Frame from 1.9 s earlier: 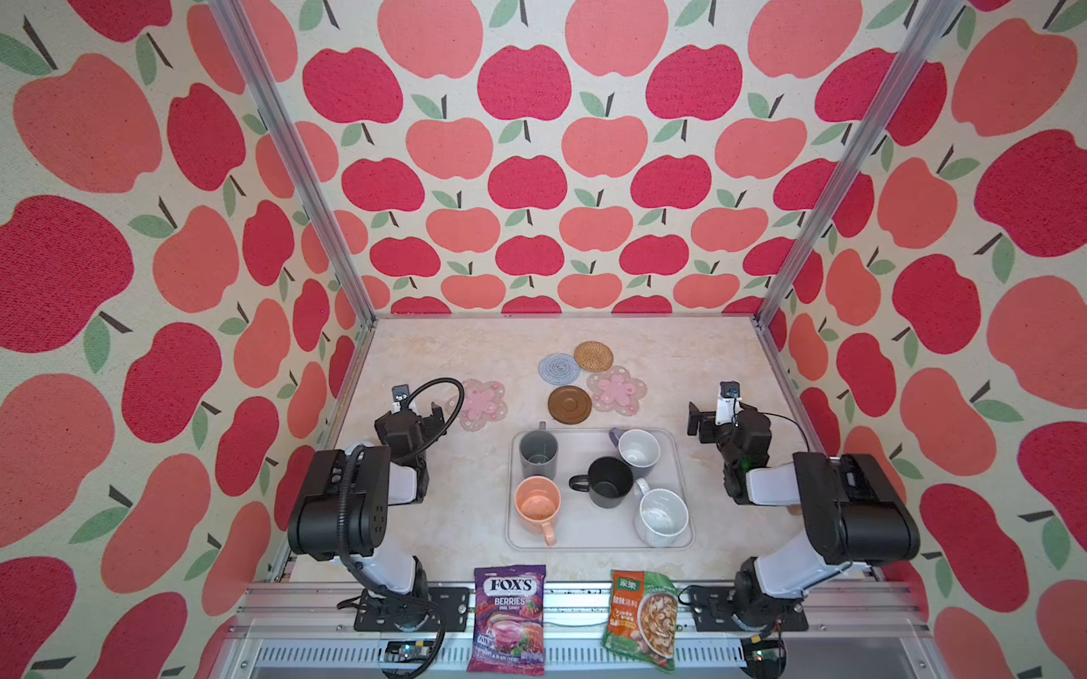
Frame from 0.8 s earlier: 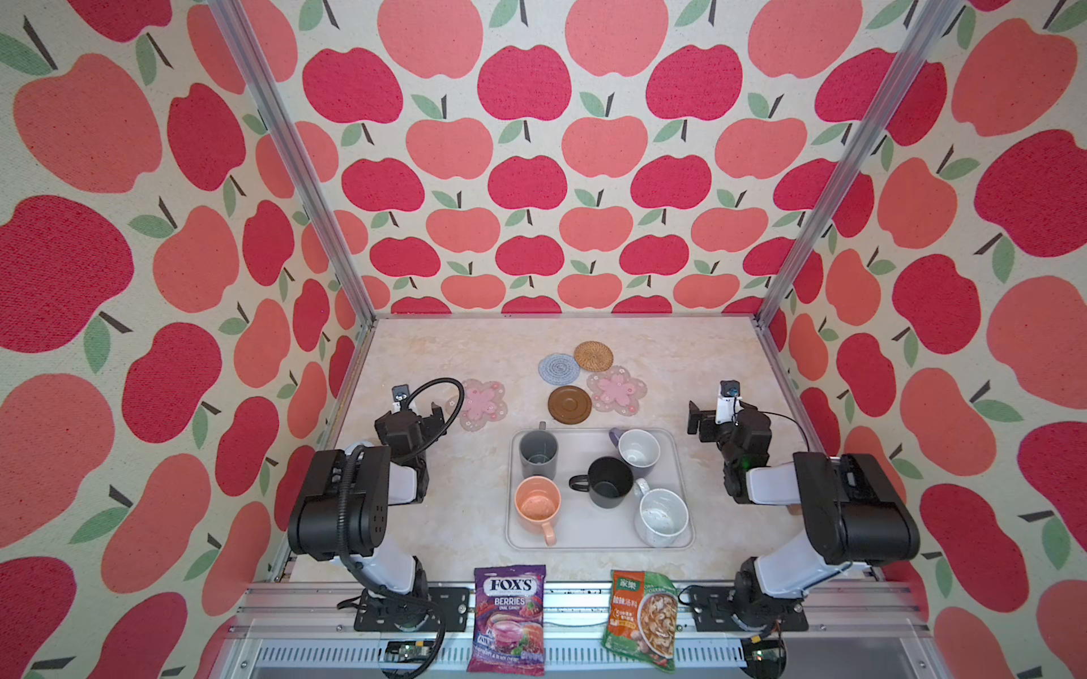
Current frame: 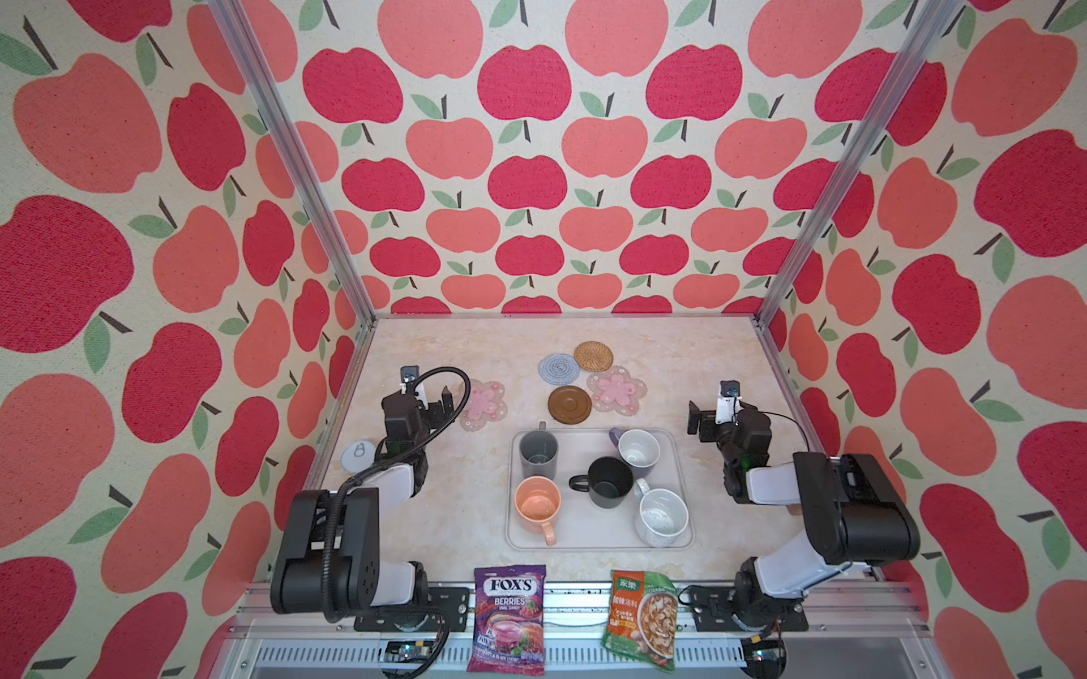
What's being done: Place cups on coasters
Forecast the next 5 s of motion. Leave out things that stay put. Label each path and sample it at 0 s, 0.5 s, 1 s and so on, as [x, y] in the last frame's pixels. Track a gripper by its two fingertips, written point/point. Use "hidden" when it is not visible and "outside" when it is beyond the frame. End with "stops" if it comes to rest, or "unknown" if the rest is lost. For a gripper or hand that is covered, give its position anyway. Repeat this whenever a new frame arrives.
blue-grey round coaster: [559, 368] [559, 368] [559, 368] [559, 368] [559, 368] [559, 368] [559, 368] [533, 368] [479, 377] [449, 385] [442, 387]
robot's left gripper: [404, 392]/[445, 389] [404, 378]/[447, 372] [424, 369]/[465, 361] [470, 365]/[490, 360] [518, 361]/[526, 360] [558, 368]/[558, 367] [562, 369]/[562, 369] [539, 371]/[539, 371] [479, 376]/[480, 376] [446, 386]/[446, 386] [436, 380]/[447, 376]
robot's right gripper: [691, 403]/[731, 401] [703, 376]/[747, 375] [690, 364]/[734, 362] [665, 367]/[706, 363] [642, 374]/[682, 367] [636, 378]/[675, 370] [636, 381]/[674, 374] [632, 385]/[671, 377] [634, 389]/[672, 380] [628, 391]/[667, 381] [625, 391]/[663, 381]

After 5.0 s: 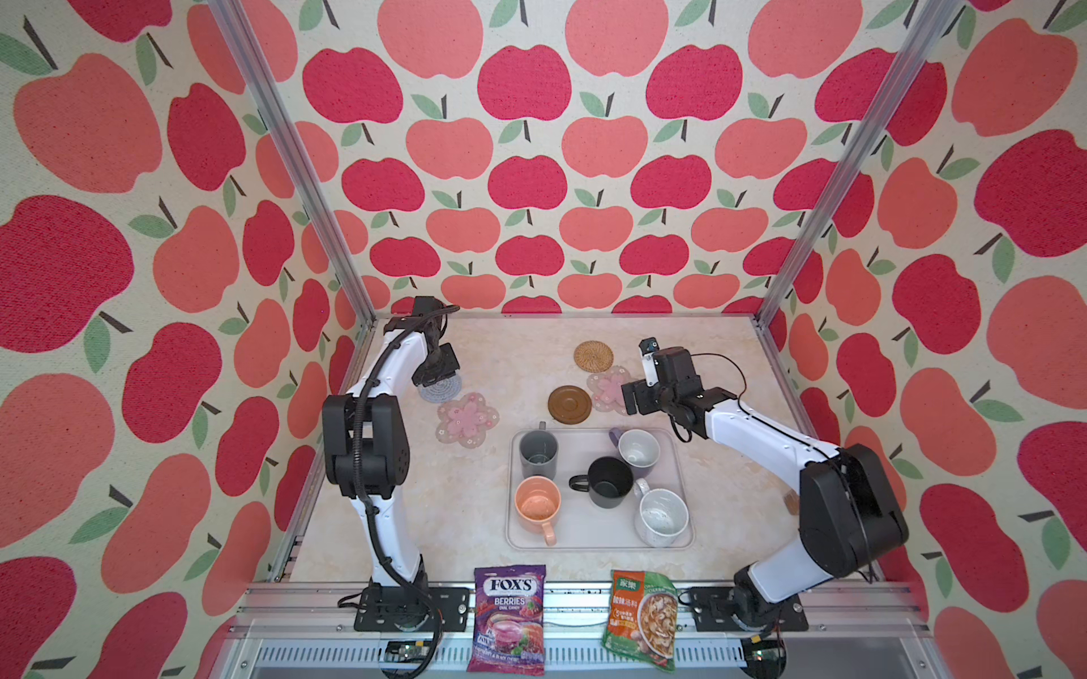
pink flower coaster: [467, 419] [467, 419] [470, 419] [480, 418] [488, 417] stops
robot's left gripper: [435, 381]/[447, 377] [436, 426]/[452, 417] [431, 423]/[445, 413] [449, 420]/[463, 410] [452, 415]/[467, 406] [463, 446]/[485, 439] [479, 448]/[501, 443] [477, 439]/[500, 434] stops
robot's right gripper: [624, 391]/[662, 381] [613, 394]/[650, 382] [611, 396]/[648, 385] [601, 393]/[637, 381] [601, 398]/[637, 385] [597, 395]/[632, 382] [596, 396]/[631, 384] [597, 398]/[633, 386] stops

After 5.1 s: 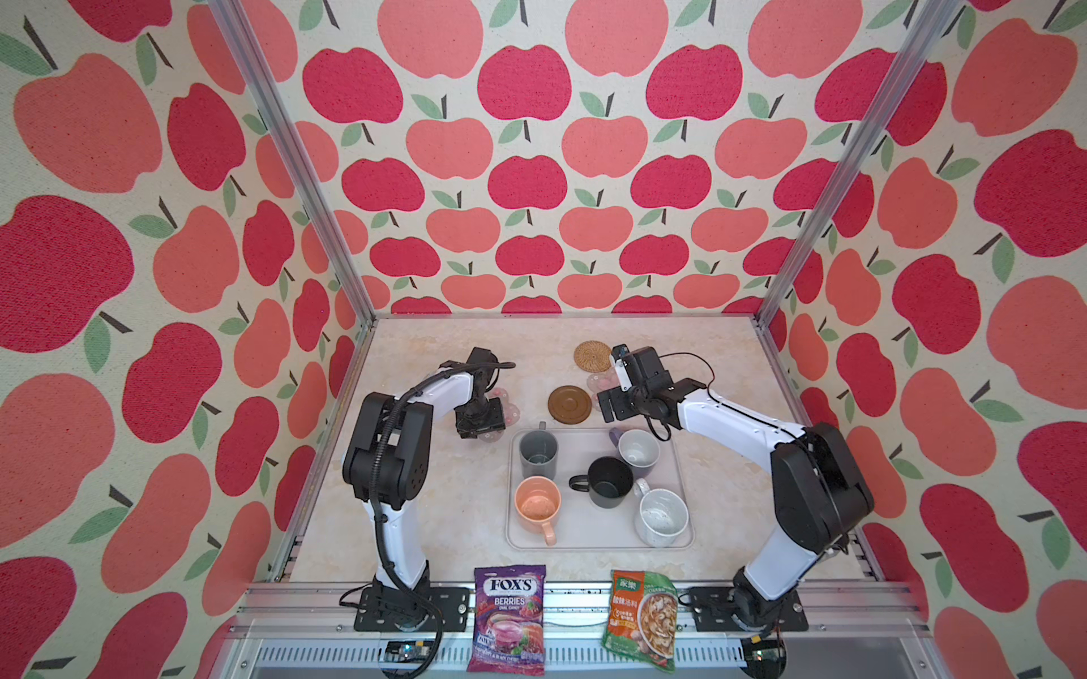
pink flower coaster: [489, 416] [489, 414] [489, 411] [487, 404] [485, 393] [484, 388] [484, 387] [484, 387] [499, 387] stops
robot's left gripper: [479, 436]/[501, 431] [475, 443]/[498, 439] [477, 447]/[499, 444] [475, 436]/[497, 433] [481, 415]/[502, 414] [483, 407]/[503, 405] [451, 400]/[471, 393] [455, 392]/[473, 385] [471, 387]/[488, 380] [468, 386]/[487, 380] [515, 380]/[531, 379]

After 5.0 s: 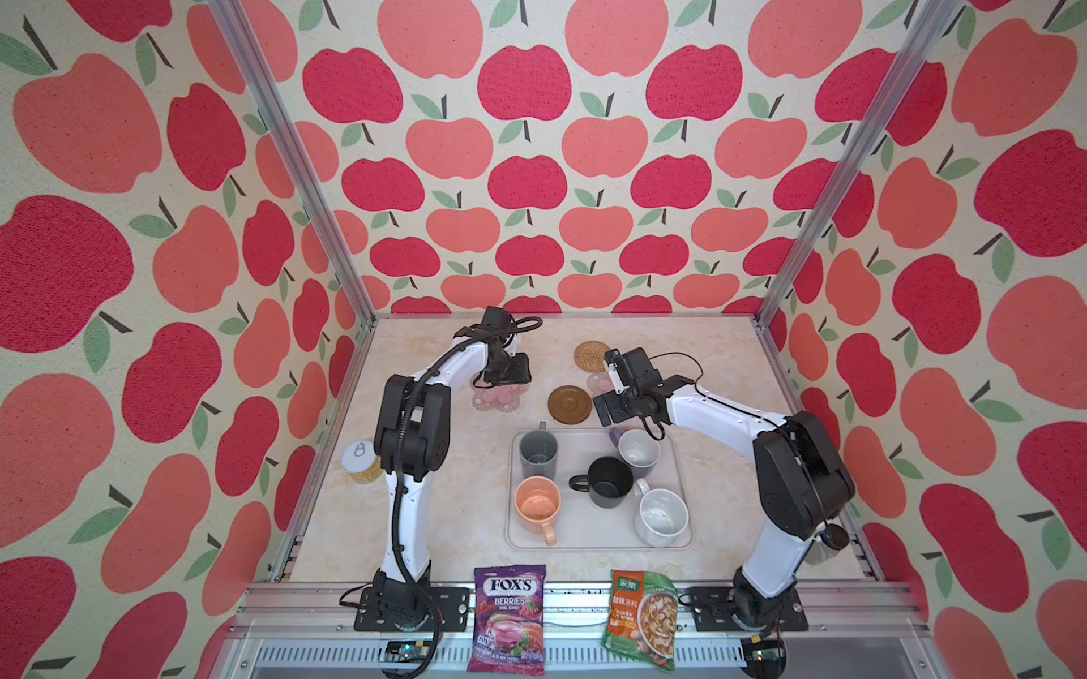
dark brown round coaster: [569, 404] [569, 404] [569, 404] [569, 404] [569, 404] [569, 404] [569, 404] [567, 402] [555, 389] [550, 380] [550, 380]
robot's left gripper: [515, 380]/[531, 379] [531, 397]/[542, 396] [524, 395]/[536, 394] [518, 388]/[530, 386] [528, 367]/[541, 365] [560, 390]/[571, 390] [565, 407]/[573, 407] [569, 405]/[574, 404] [550, 383]/[555, 382] [551, 378]/[557, 377] [552, 362]/[561, 361]
robot's right gripper: [599, 409]/[634, 395] [599, 406]/[635, 393] [599, 406]/[635, 394] [599, 407]/[634, 395] [594, 394]/[630, 383] [615, 387]/[652, 379] [638, 394]/[660, 391] [642, 394]/[651, 393] [640, 395]/[651, 394] [636, 397]/[654, 396] [632, 398]/[660, 397]

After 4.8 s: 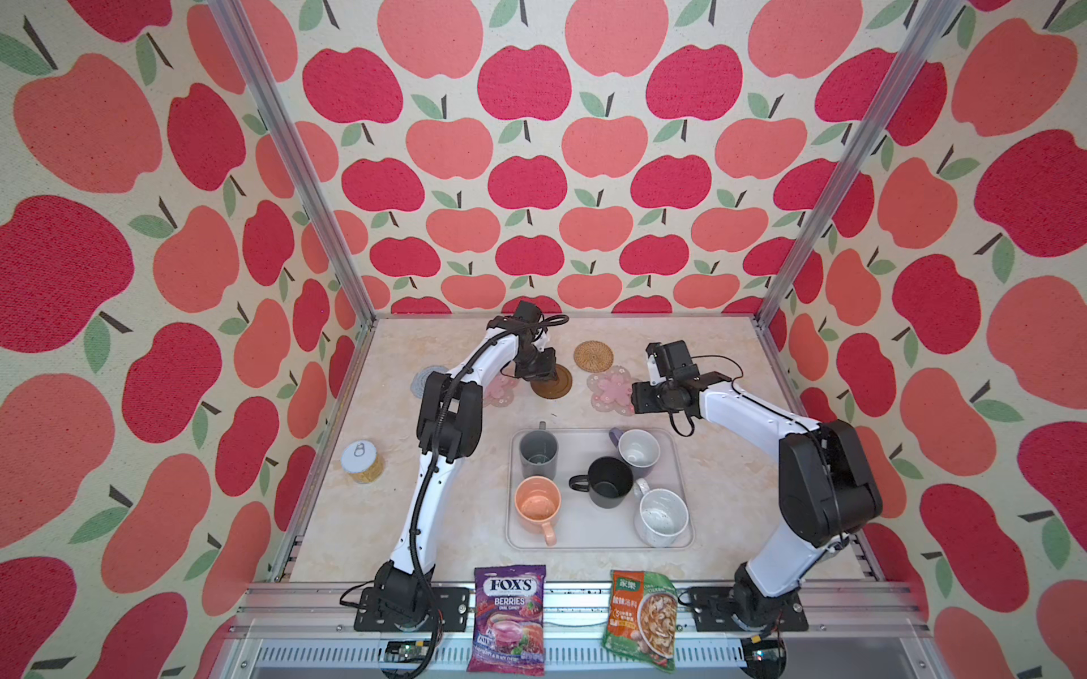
tan woven coaster: [593, 356] [593, 356] [593, 356] [593, 356] [593, 356] [613, 352] [651, 357] [673, 371] [687, 384] stops
robot's left gripper: [550, 379]/[558, 377] [554, 356]/[564, 354] [538, 375]/[549, 373] [513, 374]/[523, 371] [514, 371]/[523, 368] [512, 373]/[522, 369] [516, 373]/[526, 370] [527, 371]/[537, 367] [527, 369]/[537, 366] [533, 372]/[544, 369] [559, 379]/[571, 377]
robot's right gripper: [632, 399]/[657, 397] [629, 390]/[657, 389] [614, 357]/[622, 356] [596, 350]/[596, 350] [590, 355]/[591, 355] [608, 352]/[609, 352] [647, 353]/[648, 353] [673, 374]/[674, 374] [683, 380]/[686, 381] [679, 378]/[689, 382] [644, 403]/[661, 407]

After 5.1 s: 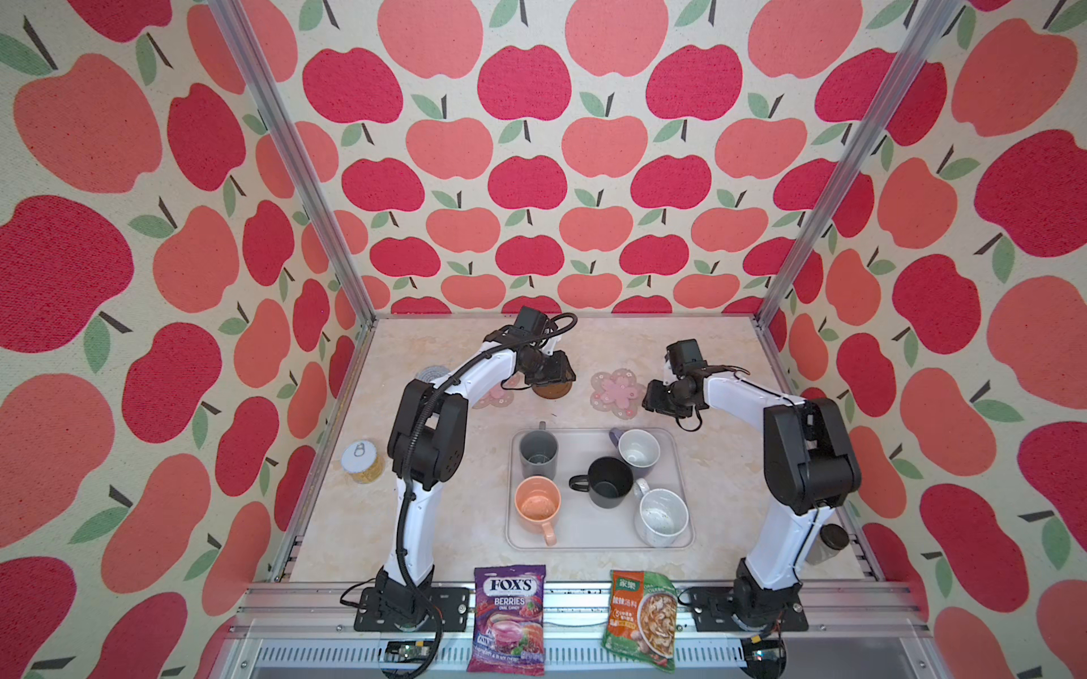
robot's left gripper: [564, 380]/[575, 378] [577, 388]/[589, 386] [584, 392]/[595, 390] [590, 393]/[601, 389] [593, 392]/[604, 388] [590, 386]/[600, 381] [591, 384]/[601, 379] [592, 385]/[601, 379] [592, 385]/[601, 379] [579, 377]/[591, 372] [517, 383]/[531, 379]
robot's right gripper: [643, 404]/[660, 408] [635, 407]/[653, 412] [629, 404]/[648, 409] [624, 392]/[642, 397] [622, 385]/[640, 390] [622, 383]/[640, 388] [626, 375]/[644, 380] [625, 374]/[643, 379] [625, 372]/[642, 377] [640, 374]/[660, 379] [675, 375]/[698, 380]

